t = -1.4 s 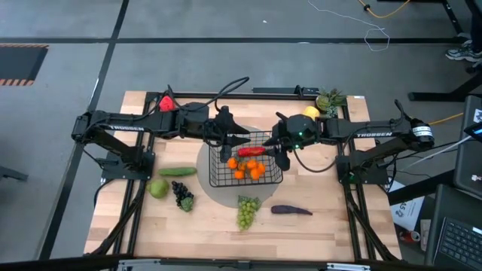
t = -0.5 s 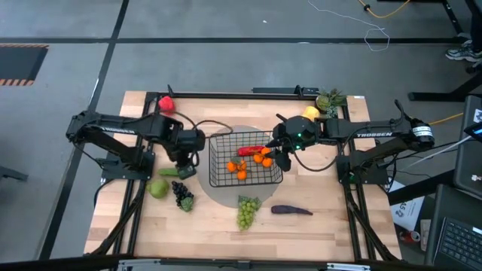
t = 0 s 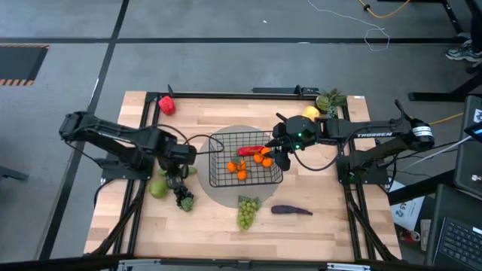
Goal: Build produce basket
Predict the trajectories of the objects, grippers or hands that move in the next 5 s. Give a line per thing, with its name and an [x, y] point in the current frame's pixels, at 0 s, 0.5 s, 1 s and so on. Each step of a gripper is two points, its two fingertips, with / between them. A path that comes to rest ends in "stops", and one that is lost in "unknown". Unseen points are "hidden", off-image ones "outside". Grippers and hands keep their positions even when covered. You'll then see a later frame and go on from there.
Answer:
green cucumber: [177, 172] [177, 172] [177, 172] [176, 172] [176, 171] [181, 159] [195, 131] [225, 139] [234, 143] [239, 155] [241, 160]
robot's left gripper: [178, 171]/[179, 176] [184, 168]/[186, 173] [182, 166]/[185, 172] [180, 168]/[182, 176] [180, 170]/[182, 174] [185, 161]/[186, 165] [193, 121]/[197, 124] [234, 141]/[234, 146] [236, 138]/[237, 148] [234, 139]/[236, 150] [232, 140]/[234, 151]
robot's right gripper: [263, 155]/[265, 147] [263, 155]/[264, 146] [262, 155]/[264, 146] [262, 155]/[264, 146] [262, 155]/[264, 146] [263, 155]/[264, 146] [263, 155]/[264, 146] [263, 155]/[264, 146] [263, 155]/[264, 146] [265, 161]/[267, 153] [298, 202]/[300, 195]

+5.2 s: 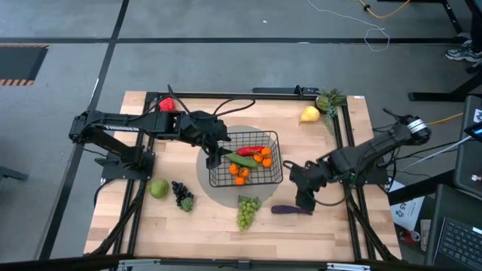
purple eggplant: [290, 210] [290, 211] [291, 211] [298, 215] [295, 198] [272, 167] [249, 151] [233, 159] [229, 161] [226, 163] [226, 163]
robot's left gripper: [232, 140]/[234, 151] [232, 140]/[234, 151] [233, 140]/[233, 151] [232, 139]/[234, 150] [232, 139]/[234, 150] [232, 139]/[233, 150] [229, 140]/[229, 151] [217, 141]/[219, 151] [185, 158]/[189, 167] [175, 183]/[176, 194] [180, 195]/[178, 206]
robot's right gripper: [297, 199]/[299, 190] [292, 214]/[293, 204] [294, 218]/[296, 209] [301, 222]/[301, 220] [312, 208]/[313, 206] [273, 160]/[274, 157] [255, 151]/[258, 141] [273, 146]/[279, 133] [286, 133]/[293, 122] [316, 115]/[324, 105] [318, 114]/[326, 104]

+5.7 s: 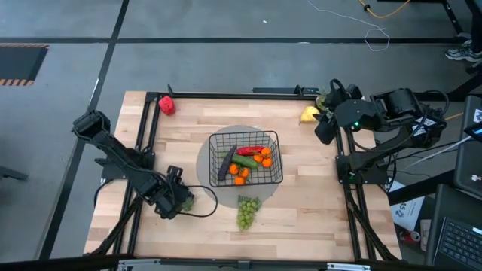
dark grape bunch: [183, 196] [188, 197] [190, 209] [201, 204] [224, 165] [240, 154] [244, 155] stops
robot's left gripper: [181, 187]/[178, 197] [187, 189]/[183, 199] [184, 201]/[183, 203] [196, 202]/[196, 203] [222, 154]/[222, 156] [236, 147]/[236, 151] [236, 140]/[238, 150] [232, 149]/[233, 158] [217, 169]/[219, 178] [206, 185]/[209, 194] [207, 182]/[210, 192]
robot's right gripper: [313, 116]/[321, 105] [313, 116]/[321, 106] [313, 116]/[321, 106] [313, 116]/[321, 105] [314, 115]/[321, 104] [314, 116]/[321, 105] [310, 124]/[318, 113] [300, 133]/[307, 123] [278, 169]/[282, 157] [260, 214]/[257, 201] [250, 225]/[244, 215]

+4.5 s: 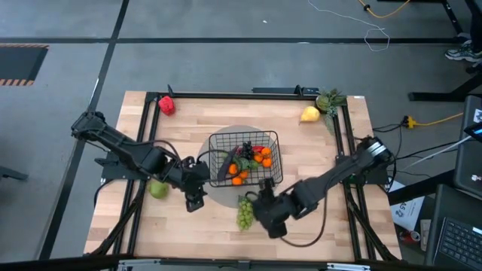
green grape bunch: [247, 212] [247, 212] [247, 212] [247, 212] [250, 200] [253, 189] [255, 178] [274, 133] [278, 119] [270, 125] [260, 135]
robot's left gripper: [206, 185]/[209, 194] [207, 182]/[210, 192] [208, 181]/[210, 190] [208, 179]/[211, 189] [208, 179]/[211, 189] [208, 179]/[211, 189] [208, 178]/[211, 188] [209, 175]/[212, 185] [187, 152]/[192, 161] [167, 117]/[174, 123] [142, 90]/[150, 89]
robot's right gripper: [260, 214]/[257, 201] [250, 225]/[244, 215] [248, 223]/[241, 213] [250, 220]/[244, 211] [255, 221]/[254, 221] [256, 207]/[256, 207] [256, 181]/[256, 181] [273, 135]/[273, 135] [280, 119]/[281, 118] [275, 128]/[275, 127] [253, 146]/[253, 146]

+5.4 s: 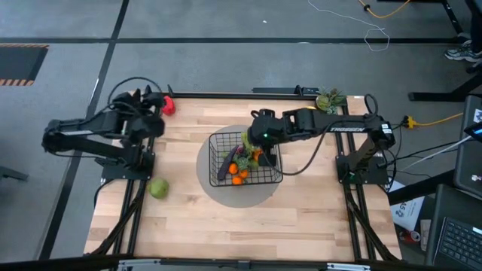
red bell pepper: [166, 105] [166, 105] [166, 105] [166, 105] [166, 104] [163, 115] [163, 117] [162, 120] [161, 127] [161, 132] [161, 132]
robot's left gripper: [142, 86]/[151, 84] [156, 87]/[167, 88] [165, 91]/[174, 93] [167, 99]/[175, 100] [169, 97]/[176, 97] [176, 119]/[183, 119] [173, 98]/[181, 99] [165, 101]/[172, 101] [172, 123]/[180, 123] [169, 120]/[176, 125] [170, 122]/[175, 128]
robot's right gripper: [253, 142]/[253, 141] [254, 133]/[254, 132] [254, 132]/[254, 131] [255, 135]/[255, 131] [255, 150]/[256, 139] [260, 160]/[260, 149] [261, 160]/[261, 149] stops

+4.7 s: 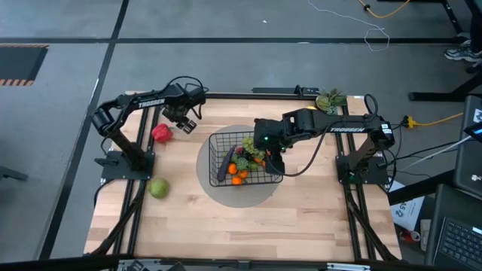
red bell pepper: [161, 132] [161, 132] [161, 132] [158, 139] [158, 140] [158, 140] [158, 140] [159, 140] [159, 141] [159, 141] [162, 145]
robot's left gripper: [170, 120]/[176, 125] [169, 124]/[174, 130] [167, 125]/[172, 130] [160, 128]/[165, 134] [161, 129]/[165, 133] [159, 129]/[163, 132] [159, 128]/[163, 131] [160, 129]/[162, 130] [164, 132]/[164, 132] [152, 119]/[152, 119] [150, 139]/[150, 139]
robot's right gripper: [264, 161]/[264, 149] [264, 163]/[264, 152] [264, 165]/[264, 153] [270, 175]/[269, 164] [272, 180]/[271, 168] [273, 182]/[271, 169] [273, 178]/[272, 166] [274, 178]/[274, 166] [286, 187]/[287, 174] [289, 187]/[292, 175] [289, 188]/[292, 176]

